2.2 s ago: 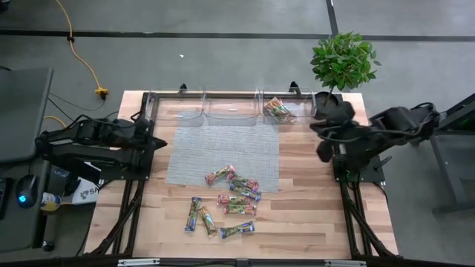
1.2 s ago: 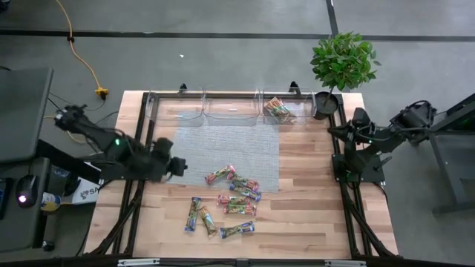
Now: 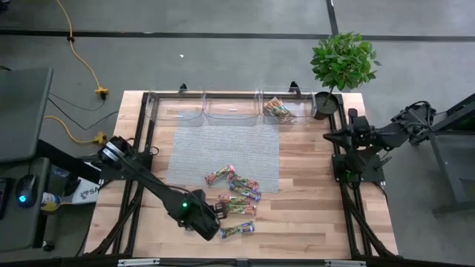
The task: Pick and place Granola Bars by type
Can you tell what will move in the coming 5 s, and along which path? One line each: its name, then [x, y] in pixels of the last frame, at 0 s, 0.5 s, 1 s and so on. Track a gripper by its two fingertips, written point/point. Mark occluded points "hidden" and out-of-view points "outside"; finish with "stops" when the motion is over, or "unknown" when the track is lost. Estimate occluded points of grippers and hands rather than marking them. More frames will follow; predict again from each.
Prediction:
robot's left gripper: [209, 217]/[212, 216] [204, 223]/[207, 223] [205, 221]/[208, 220] [202, 222]/[213, 220] [204, 225]/[215, 222] [201, 222]/[212, 219] [204, 220]/[215, 217] [205, 220]/[216, 217] [207, 220]/[214, 218] [213, 213]/[217, 211] [242, 151]/[246, 152]
robot's right gripper: [322, 137]/[322, 137] [324, 151]/[324, 151] stops

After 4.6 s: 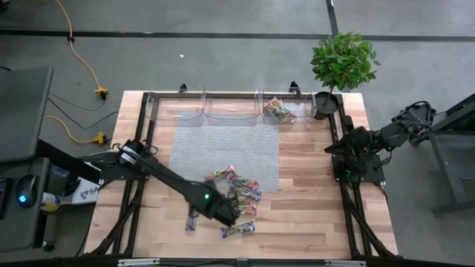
orange granola bar: hidden hidden [266, 99] [270, 101] [274, 104] [282, 106] [287, 108] stops
robot's left gripper: [217, 204]/[221, 203] [249, 135]/[253, 136] [266, 95]/[270, 95] [279, 97]/[282, 98] [280, 94]/[283, 95] [281, 92]/[289, 93] [236, 95]/[246, 99] [227, 163]/[238, 170] [230, 215]/[237, 225] [233, 218]/[237, 229] [236, 220]/[239, 232]
robot's right gripper: [324, 152]/[324, 152] [324, 151]/[324, 151] [323, 146]/[323, 146] [322, 142]/[322, 142] [322, 142]/[322, 142] [323, 143]/[323, 143] [323, 144]/[323, 144] stops

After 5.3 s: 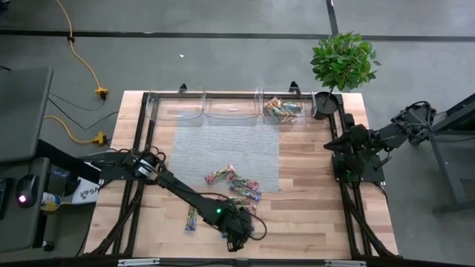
blue granola bar: [237, 229] hidden hidden hidden hidden hidden [194, 87] [183, 97] [179, 105] [183, 109] [185, 111]
robot's left gripper: [236, 222]/[239, 233] [236, 223]/[238, 235] [236, 224]/[238, 230] [246, 217]/[246, 219] [233, 157]/[235, 158] [217, 96]/[218, 97] [193, 89]/[194, 89] [175, 107]/[176, 107] [176, 104]/[178, 104] [172, 105]/[181, 106] [207, 131]/[214, 136]

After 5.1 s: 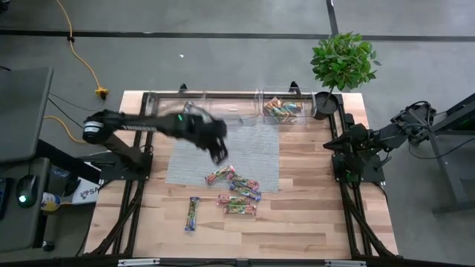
blue granola bar: [245, 192] [245, 192] [245, 192] [245, 192] [245, 192] [245, 191] hidden hidden [189, 102] [191, 107] [192, 110]
robot's left gripper: [216, 143]/[222, 150] [236, 179]/[236, 188] [241, 185]/[240, 194] [241, 186]/[238, 194] [242, 184]/[240, 193] [242, 186]/[240, 192] [246, 170]/[246, 172] [213, 115]/[216, 117] [181, 100]/[183, 101] [174, 109]/[177, 109] [178, 104]/[187, 107]

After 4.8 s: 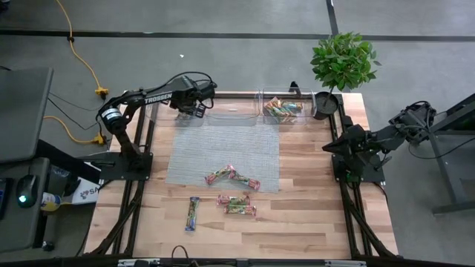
blue granola bar: [193, 214] [193, 214] [193, 214] [193, 214] [193, 214] hidden hidden hidden hidden [183, 103] [180, 109]
robot's left gripper: [177, 105]/[183, 108] [179, 109]/[189, 110] [177, 162]/[187, 162] [188, 206]/[198, 205] [188, 215]/[198, 215] [185, 214]/[195, 214] [190, 213]/[192, 213] [192, 172]/[194, 172] [190, 117]/[192, 118] [181, 100]/[183, 100] [178, 100]/[186, 104]

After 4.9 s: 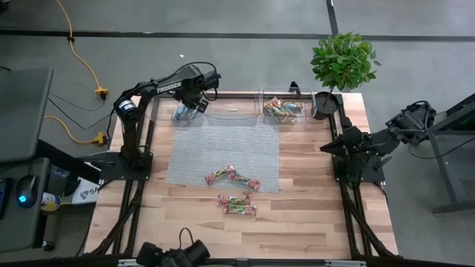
robot's left gripper: [179, 100]/[185, 104] [184, 94]/[193, 98] [188, 138]/[195, 142] [188, 158]/[193, 164] [179, 160]/[183, 167] [178, 173]/[181, 180] [179, 170]/[182, 178] [186, 170]/[187, 178] [189, 176]/[190, 182] [190, 176]/[190, 182] [189, 168]/[191, 174]
robot's right gripper: [320, 150]/[320, 150] [319, 148]/[319, 148] [318, 147]/[318, 147] [279, 163]/[279, 163] [255, 164]/[255, 164] [254, 176]/[255, 171] [246, 180]/[247, 171] [242, 182]/[244, 173] [241, 181]/[243, 172] [243, 182]/[245, 174] [242, 188]/[244, 179]

